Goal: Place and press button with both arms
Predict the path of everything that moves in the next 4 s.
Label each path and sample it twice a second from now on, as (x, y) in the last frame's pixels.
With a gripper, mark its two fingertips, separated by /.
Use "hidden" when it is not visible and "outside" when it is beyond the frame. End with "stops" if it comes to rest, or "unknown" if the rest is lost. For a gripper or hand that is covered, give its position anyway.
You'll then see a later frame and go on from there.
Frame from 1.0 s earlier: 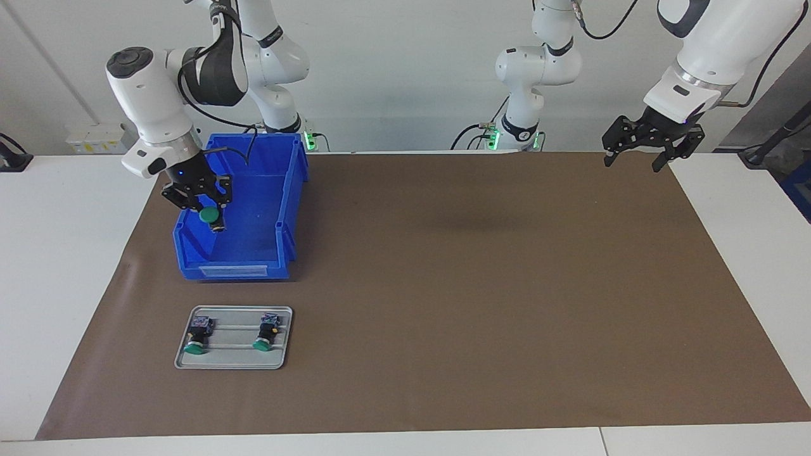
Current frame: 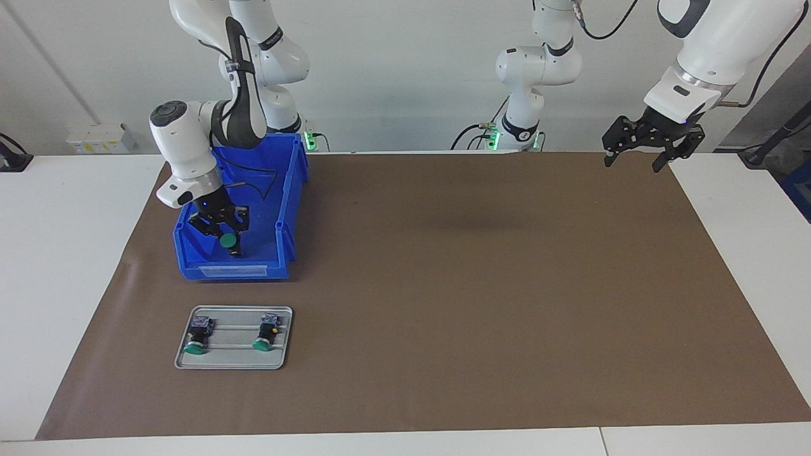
robot's right gripper: (225, 245)/(238, 243) (227, 248)/(240, 247) (213, 239)/(248, 234) (184, 209)/(224, 205) (148, 169)/(194, 170) (144, 167)/(192, 170) (154, 163)/(201, 166) (163, 164)/(210, 166) (164, 163)/(210, 165)

